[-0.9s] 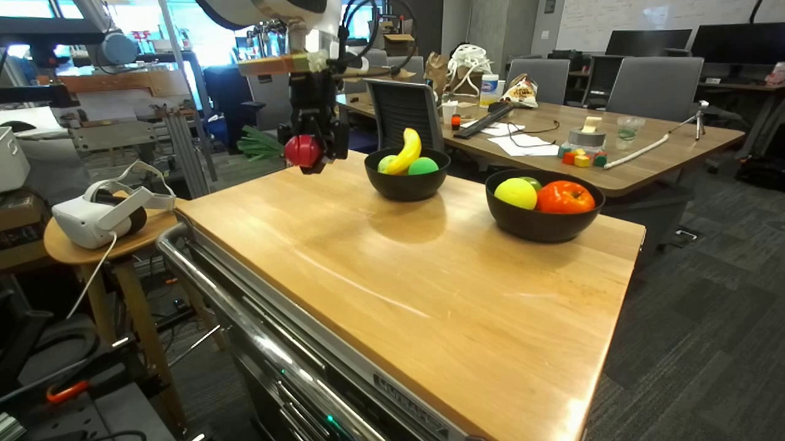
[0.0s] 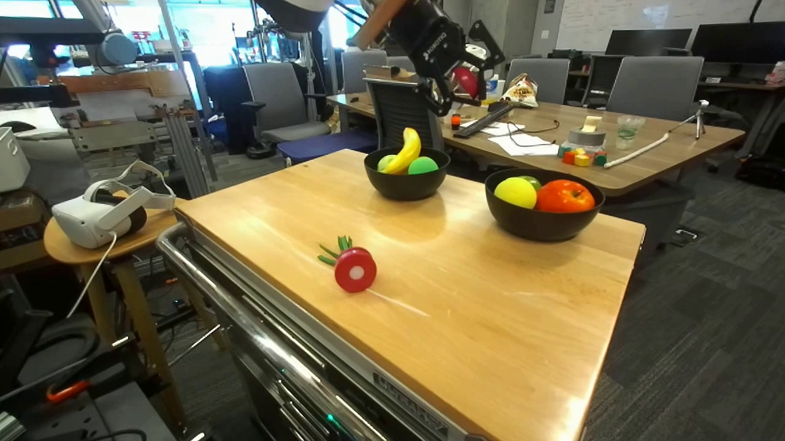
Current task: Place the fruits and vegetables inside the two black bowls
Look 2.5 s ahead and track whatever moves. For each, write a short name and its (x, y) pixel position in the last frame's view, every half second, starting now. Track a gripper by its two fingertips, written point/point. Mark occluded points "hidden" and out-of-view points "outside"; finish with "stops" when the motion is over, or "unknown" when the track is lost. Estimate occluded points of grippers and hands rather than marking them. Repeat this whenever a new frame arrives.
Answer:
red toy radish half without leaves: (466, 81) (478, 103) (490, 125) (501, 147) (494, 165) (503, 190)
gripper: (492, 107)/(487, 112) (531, 141)/(526, 144) (538, 152)/(533, 155) (519, 173)/(514, 175) (512, 186)/(507, 189) (527, 175)/(496, 191)

